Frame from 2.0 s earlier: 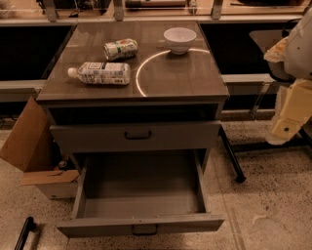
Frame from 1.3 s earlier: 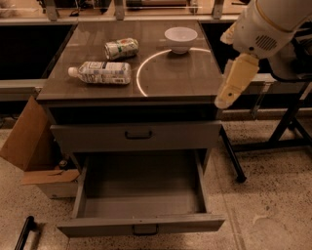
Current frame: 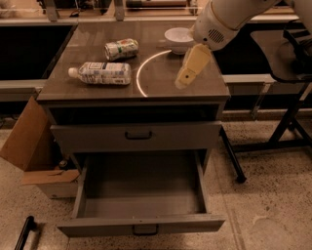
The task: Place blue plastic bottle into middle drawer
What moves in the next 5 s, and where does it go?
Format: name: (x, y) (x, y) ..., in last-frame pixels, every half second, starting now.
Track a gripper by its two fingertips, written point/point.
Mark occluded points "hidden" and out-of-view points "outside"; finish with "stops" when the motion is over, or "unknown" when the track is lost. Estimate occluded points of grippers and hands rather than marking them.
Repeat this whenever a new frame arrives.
clear plastic bottle with blue label: (100, 73) (100, 73) (100, 73) (100, 73) (100, 73) (100, 73) (100, 73) (95, 78) (92, 79) (91, 77) (90, 77)
robot gripper: (179, 87)/(179, 81) (157, 82)/(157, 75) (137, 80)/(138, 72) (122, 82)/(124, 72) (117, 86)/(119, 74) (103, 90)/(107, 74) (90, 93)/(96, 72) (89, 94)/(94, 76) (88, 92)/(94, 76) stops

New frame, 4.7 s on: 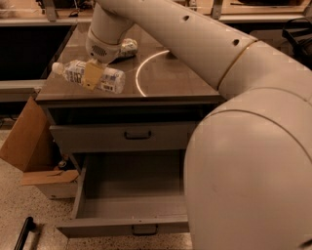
clear plastic bottle with blue label: (91, 77) (90, 80) (95, 96) (100, 112) (101, 117) (110, 131) (125, 153) (134, 169) (138, 178) (143, 179) (149, 179)
robot gripper: (88, 90)/(94, 75) (88, 94)/(94, 78) (92, 112)/(98, 95) (95, 129)/(102, 111) (97, 134)/(104, 116) (106, 146)/(112, 129) (121, 168)/(128, 152) (130, 183)/(137, 168) (134, 191)/(141, 176) (138, 191)/(146, 177) (143, 191)/(151, 178)

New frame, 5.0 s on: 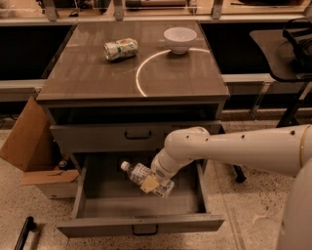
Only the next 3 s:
clear plastic bottle with blue label: (149, 179) (152, 180) (156, 182) (156, 184) (156, 186) (159, 186) (160, 194)
robot gripper: (143, 191)/(151, 178) (146, 191)/(153, 179) (148, 191)/(156, 180) (149, 192)/(156, 182) (149, 194)/(157, 184) (152, 194)/(160, 184) (149, 200)/(160, 188)

